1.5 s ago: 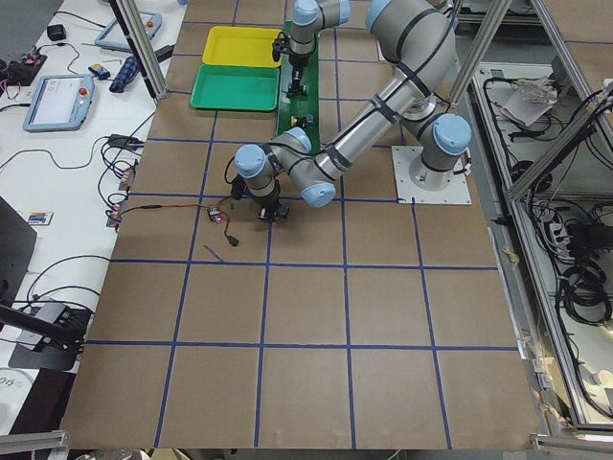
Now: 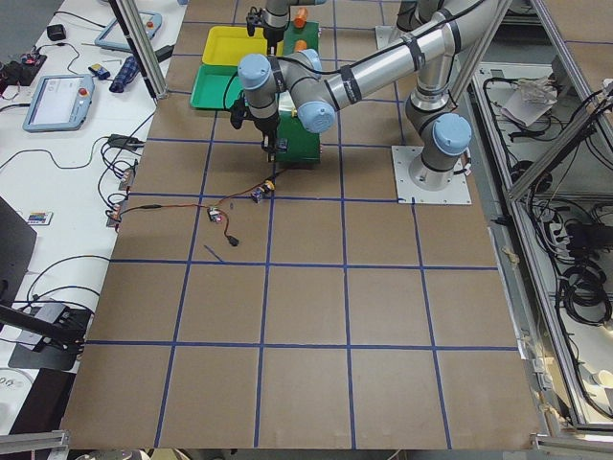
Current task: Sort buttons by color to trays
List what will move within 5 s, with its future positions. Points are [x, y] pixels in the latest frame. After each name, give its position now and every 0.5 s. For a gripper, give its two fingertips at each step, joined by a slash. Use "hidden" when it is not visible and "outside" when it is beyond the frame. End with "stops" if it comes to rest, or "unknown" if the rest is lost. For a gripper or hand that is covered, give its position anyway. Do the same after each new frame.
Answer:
yellow push button: [302, 113] [302, 109] [302, 105] hidden hidden hidden [303, 92] [302, 89] [301, 86] [301, 83] [281, 58]
green push button: [277, 146] [284, 144] [291, 143] [295, 140] [294, 138] hidden hidden hidden hidden hidden hidden
yellow push button: [262, 191] [262, 191] [262, 191] [262, 191] [262, 191] [262, 191] [262, 191] [263, 186] [264, 181] [264, 176] [276, 161]
orange cylinder: [301, 17] [307, 17] [313, 17] [316, 17] [316, 17] hidden hidden hidden hidden hidden hidden
robot's left gripper: [276, 150]/[277, 140] [288, 146]/[289, 136] [293, 150]/[293, 139] [286, 151]/[287, 129] [261, 158]/[261, 135] [252, 183]/[246, 160] [255, 196]/[246, 175] [264, 202]/[254, 183] [263, 203]/[258, 194] [257, 188]/[254, 180] [274, 146]/[273, 138]
robot's right gripper: [267, 67]/[267, 60] [256, 55]/[256, 48] [256, 55]/[255, 39] [257, 52]/[256, 36] [265, 54]/[264, 38] [281, 72]/[282, 56] [300, 87]/[300, 71] [308, 91]/[308, 76] [305, 91]/[305, 77] [305, 89]/[305, 80] [289, 64]/[288, 57]

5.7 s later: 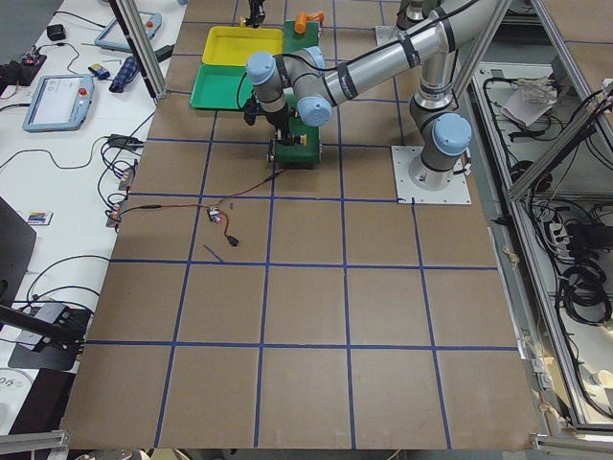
yellow push button: [251, 21] [249, 33] [246, 44] [245, 50] stops
green push button: [296, 113] [296, 110] [296, 106] [296, 103] [296, 100] [296, 98] [296, 95] [291, 89] [284, 83] [276, 75] [265, 65]
yellow push button: [294, 140] [293, 140] [293, 140] [292, 138] [291, 135] [292, 132] [292, 129] [292, 125] [292, 122] [292, 119] [292, 116]
robot's left gripper: [289, 145]/[289, 137] [286, 147]/[287, 139] [282, 148]/[284, 130] [275, 126]/[278, 105] [290, 103]/[291, 82] [301, 96]/[302, 75] [304, 96]/[305, 75] [306, 97]/[306, 77] [306, 97]/[306, 77] [306, 94]/[307, 74] [307, 92]/[307, 72]
robot's right gripper: [257, 29]/[255, 21] [246, 36]/[243, 28] [249, 38]/[243, 22] [263, 29]/[259, 12] [279, 47]/[278, 30] [292, 70]/[292, 54] [292, 94]/[293, 78] [296, 100]/[295, 85] [289, 94]/[289, 87] [273, 82]/[274, 76] [260, 71]/[260, 65]

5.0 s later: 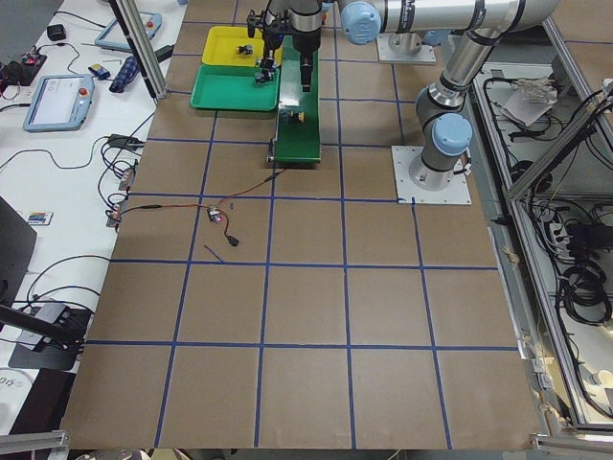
green push button: [265, 64] [256, 78] [248, 91] stops
yellow push button: [292, 116] [292, 113] [292, 110] [292, 107] [293, 104] [293, 101] [293, 98] [293, 95] [293, 92] [290, 85] [281, 72]
robot's right gripper: [261, 71]/[260, 65] [250, 78]/[250, 71] [255, 81]/[254, 66] [282, 80]/[283, 65] [299, 93]/[300, 77] [301, 97]/[304, 83] [289, 99]/[290, 84] [285, 96]/[285, 81] [286, 95]/[286, 87] [281, 87]/[281, 81] [266, 65]/[265, 59]

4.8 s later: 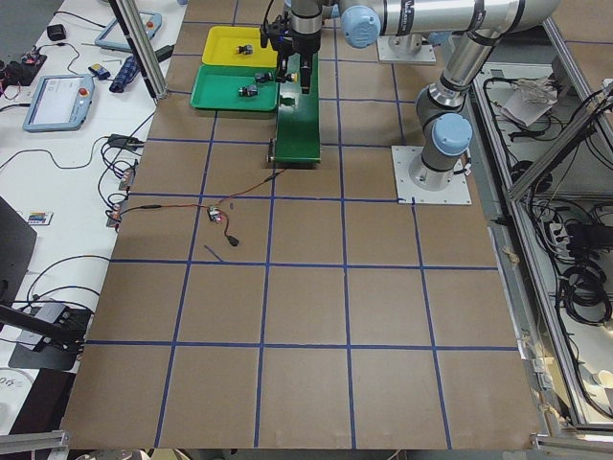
yellow push button: [285, 78] [271, 62] [257, 46] [246, 35] [246, 41] [245, 48] [245, 53] stops
robot's right gripper: [270, 72]/[270, 66] [256, 50]/[254, 44] [248, 38]/[246, 32] [242, 40]/[239, 34] [243, 44]/[239, 37] [245, 45]/[238, 28] [253, 24]/[245, 7] [272, 1]/outside outside outside outside

